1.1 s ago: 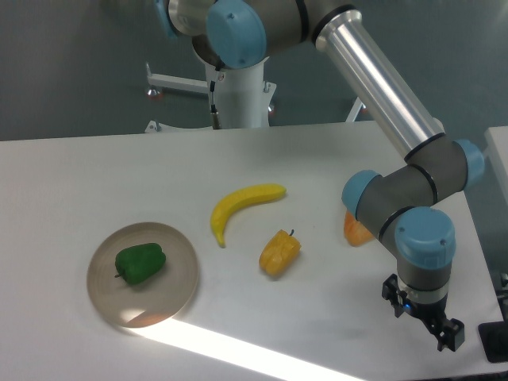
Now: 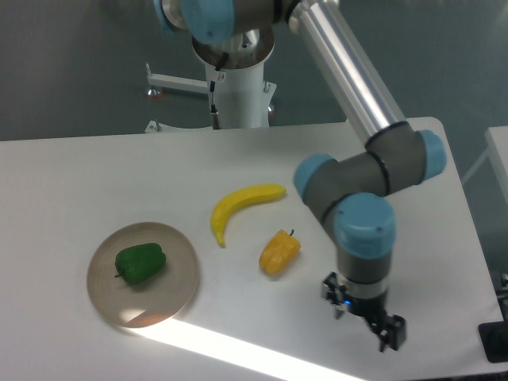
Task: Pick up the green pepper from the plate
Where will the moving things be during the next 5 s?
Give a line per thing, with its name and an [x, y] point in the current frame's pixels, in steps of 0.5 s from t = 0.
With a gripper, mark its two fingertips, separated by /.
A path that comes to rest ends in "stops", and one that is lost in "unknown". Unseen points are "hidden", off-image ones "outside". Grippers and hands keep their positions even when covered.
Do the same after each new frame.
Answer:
gripper: [389, 350]/[346, 319] [305, 321]/[260, 296] [255, 291]/[214, 266] [203, 287]/[170, 257] [186, 277]/[157, 245] [179, 265]/[150, 235] [169, 266]/[141, 237] [165, 272]/[137, 245] [161, 270]/[134, 242] [155, 271]/[136, 251] [151, 268]/[139, 255]

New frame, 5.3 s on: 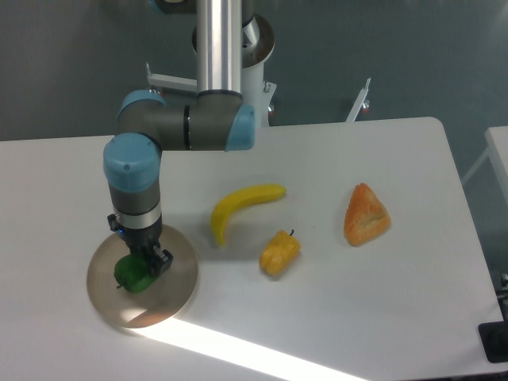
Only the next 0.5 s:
green pepper: [136, 271] [199, 277]
gripper: [150, 270]/[138, 258] [209, 275]/[194, 262]

